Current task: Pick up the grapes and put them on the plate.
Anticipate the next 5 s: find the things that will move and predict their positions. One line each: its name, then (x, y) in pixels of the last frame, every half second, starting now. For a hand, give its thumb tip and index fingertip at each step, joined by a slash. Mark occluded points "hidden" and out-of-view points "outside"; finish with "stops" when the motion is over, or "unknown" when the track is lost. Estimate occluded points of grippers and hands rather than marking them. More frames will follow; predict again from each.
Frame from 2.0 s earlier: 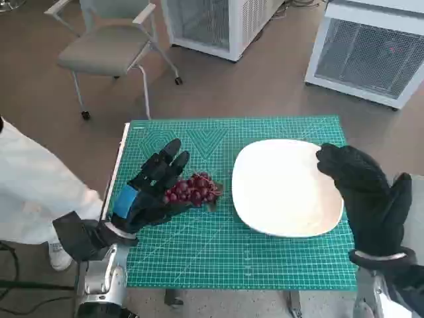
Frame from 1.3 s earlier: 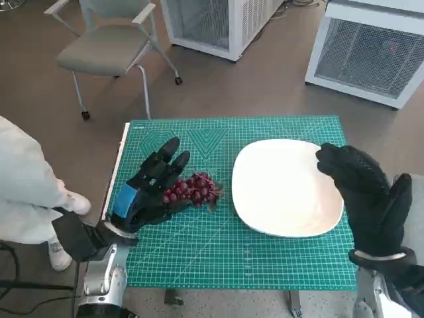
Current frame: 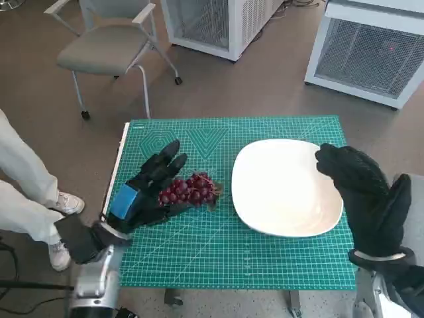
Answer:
left black robot hand: (187, 205)/(185, 156) (174, 214)/(182, 156) (177, 214)/(186, 162) (187, 210)/(197, 161) (194, 203)/(208, 163) (194, 202)/(209, 165) (193, 203)/(209, 168) (192, 202)/(206, 163) (192, 204)/(205, 163) (192, 205)/(208, 167) (192, 204)/(208, 169)

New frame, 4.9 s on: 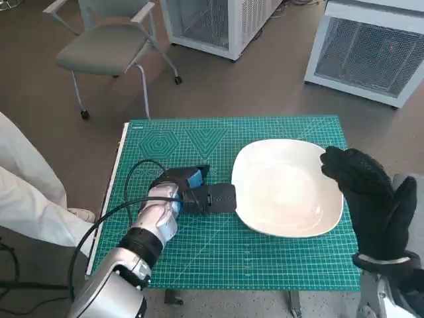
bunch of red grapes: hidden hidden hidden (182, 152) (182, 151) (201, 148) (254, 141) (288, 142) (297, 146) (300, 155) (302, 182)
left black robot hand: (192, 204)/(208, 169) (191, 203)/(207, 172) (193, 188)/(209, 161) (197, 170)/(213, 146) (198, 161)/(215, 138) (218, 158)/(233, 136) (271, 153)/(286, 132) (307, 155)/(321, 132) (316, 159)/(330, 135) (319, 163)/(335, 135) (318, 168)/(344, 124)
right black-gloved robot hand: (411, 178)/(329, 148) (411, 178)/(329, 148) (410, 177)/(329, 148) (409, 175)/(328, 147) (409, 174)/(328, 145) (412, 173)/(330, 144) (419, 176)/(335, 145) (423, 184)/(341, 149) (423, 189)/(344, 150) (423, 190)/(345, 151) (423, 193)/(346, 152)

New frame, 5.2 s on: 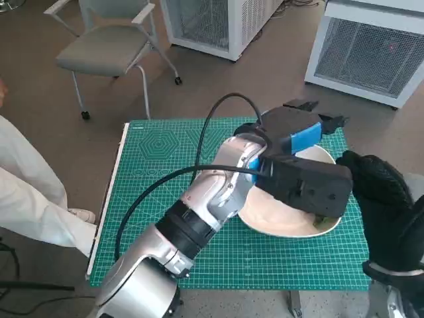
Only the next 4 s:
left black robot hand: (317, 170)/(347, 120) (299, 158)/(337, 109) (251, 152)/(262, 94) (202, 176)/(198, 129) (190, 184)/(187, 133) (192, 192)/(191, 142) stops
right black-gloved robot hand: (423, 195)/(346, 153) (423, 193)/(345, 152) (423, 193)/(346, 151) (423, 192)/(347, 149) (423, 186)/(345, 148) (423, 179)/(342, 145) (423, 176)/(338, 144) (419, 175)/(335, 144) (418, 173)/(333, 143)

